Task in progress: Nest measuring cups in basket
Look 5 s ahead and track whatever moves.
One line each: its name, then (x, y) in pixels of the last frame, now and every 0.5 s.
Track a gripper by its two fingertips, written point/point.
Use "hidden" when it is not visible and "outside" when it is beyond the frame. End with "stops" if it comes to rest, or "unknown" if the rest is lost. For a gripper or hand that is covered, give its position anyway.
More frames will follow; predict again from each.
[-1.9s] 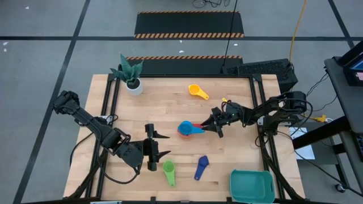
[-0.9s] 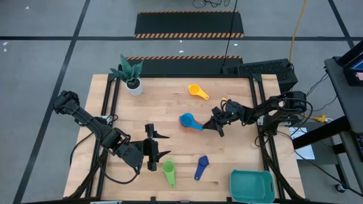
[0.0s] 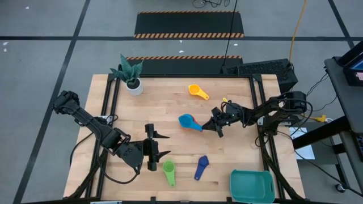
light blue measuring cup: (189, 122) (189, 122) (189, 122) (189, 122) (188, 120) (187, 120) (187, 120) (186, 121) (186, 128) stops
red measuring cup: (189, 122) (189, 123) (189, 123) (189, 123) (188, 122) (188, 122) (187, 122) (187, 123) (186, 130) stops
robot's left gripper: (170, 138)/(171, 151) (170, 138)/(171, 151) (170, 138)/(171, 151) (170, 138)/(171, 151) (170, 138)/(171, 151) (171, 138)/(172, 151) (171, 138)/(172, 151) (171, 138)/(172, 151) (171, 138)/(172, 151) (171, 137)/(171, 150) (167, 119)/(169, 130)
robot's right gripper: (201, 127)/(201, 127) (201, 122)/(201, 120) (194, 126)/(195, 119) (194, 128)/(197, 120) (193, 129)/(196, 119) (194, 129)/(197, 118) (194, 128)/(197, 119) (195, 125)/(196, 121) (195, 133)/(195, 128) (195, 134)/(195, 125) (195, 117)/(197, 107)

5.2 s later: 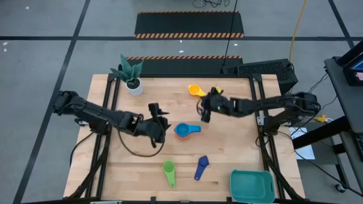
yellow measuring cup: (197, 91) (197, 91) (197, 91) (197, 92) (195, 93) (192, 102) (188, 121) (187, 129) stops
robot's left gripper: (169, 114)/(171, 124) (169, 104)/(170, 115) (170, 103)/(172, 114) (170, 104)/(172, 114) (171, 105)/(172, 116) (171, 108)/(172, 118) (161, 106)/(163, 117) (162, 113)/(163, 124) (164, 120)/(165, 132) stops
robot's right gripper: (196, 106)/(199, 98) (201, 97)/(205, 90) (200, 98)/(205, 91) (201, 98)/(204, 92) (200, 95)/(202, 92) (199, 106)/(201, 102) (196, 126)/(196, 122) (195, 132)/(195, 127) stops

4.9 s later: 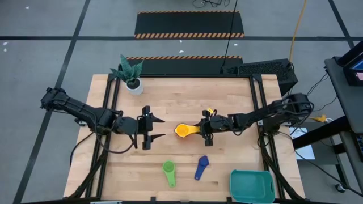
robot's left gripper: (165, 122)/(166, 134) (165, 122)/(165, 134) (165, 122)/(165, 135) (165, 122)/(165, 135) (165, 123)/(166, 135) (167, 123)/(167, 136) (173, 126)/(173, 138) (173, 125)/(173, 138) (172, 126)/(173, 138) (173, 137)/(171, 150) (173, 157)/(169, 168)
robot's right gripper: (193, 131)/(193, 126) (195, 130)/(194, 125) (195, 130)/(194, 124) (194, 131)/(194, 124) (195, 132)/(196, 125) (196, 133)/(197, 121) (196, 134)/(196, 123) (197, 135)/(197, 128) (196, 135)/(196, 128) (199, 134)/(199, 125) (203, 139)/(203, 130)

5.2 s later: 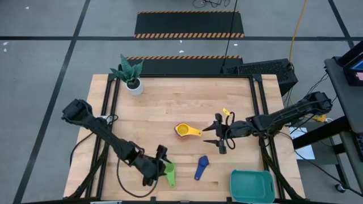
green measuring cup: (170, 172) (170, 172) (169, 169) (171, 150) (174, 129) (178, 126) (185, 126) (187, 127) stops
robot's left gripper: (171, 163)/(167, 174) (168, 168)/(163, 178) (164, 169)/(163, 172) (164, 149)/(164, 150) (172, 132)/(172, 132) (177, 128)/(177, 129) (185, 134)/(185, 134) (186, 132)/(187, 132) (185, 130)/(187, 135) (182, 128)/(184, 134) (181, 130)/(183, 136)
robot's right gripper: (203, 140)/(203, 130) (203, 140)/(203, 130) (203, 140)/(203, 131) (201, 133)/(202, 124) (195, 129)/(198, 121) (191, 130)/(194, 119) (205, 125)/(208, 115) (210, 124)/(214, 114) (210, 124)/(214, 114) (208, 132)/(210, 122) (195, 153)/(195, 142)

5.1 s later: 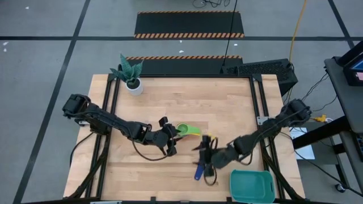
dark blue measuring spoon: (201, 167) (201, 167) (201, 167) (201, 167) (201, 167) (205, 164) (209, 161) (210, 153) (210, 141) (208, 132) (204, 127)
robot's left gripper: (181, 132)/(183, 138) (180, 140)/(181, 146) (178, 154)/(179, 161) (173, 160)/(174, 167) (170, 164)/(171, 172) (170, 163)/(171, 170) (172, 159)/(173, 167) (177, 153)/(178, 160) (180, 148)/(181, 155) (185, 140)/(186, 147) (189, 122)/(192, 133)
robot's right gripper: (193, 161)/(193, 150) (194, 183)/(193, 171) (197, 187)/(196, 175) (196, 185)/(194, 174) (197, 180)/(195, 169) (197, 173)/(196, 168) (198, 168)/(198, 168) (198, 162)/(198, 162) (204, 146)/(204, 146) (204, 131)/(204, 131) (206, 127)/(206, 127)

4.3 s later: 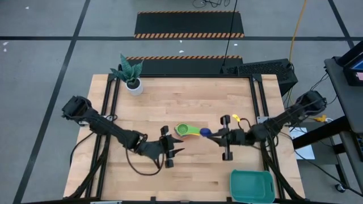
dark blue measuring spoon: (209, 134) (206, 129) (203, 125) (202, 123) (201, 121) (199, 123) (192, 127) (182, 139) (177, 154) stops
robot's left gripper: (183, 142)/(184, 149) (188, 129)/(190, 138) (192, 117)/(195, 129) (198, 118)/(200, 130) (199, 119)/(200, 127) (198, 126)/(198, 127) (189, 130)/(189, 131) (172, 148)/(172, 148) (168, 158)/(168, 158) (166, 162)/(166, 162) (168, 159)/(168, 159)
robot's right gripper: (207, 136)/(207, 136) (205, 129)/(205, 129) (206, 123)/(206, 123) (206, 119)/(206, 119) (206, 119)/(206, 119) (203, 120)/(203, 120) (199, 127)/(198, 123) (199, 141)/(198, 133) (194, 155)/(192, 147) (191, 159)/(188, 152) (190, 158)/(189, 153)

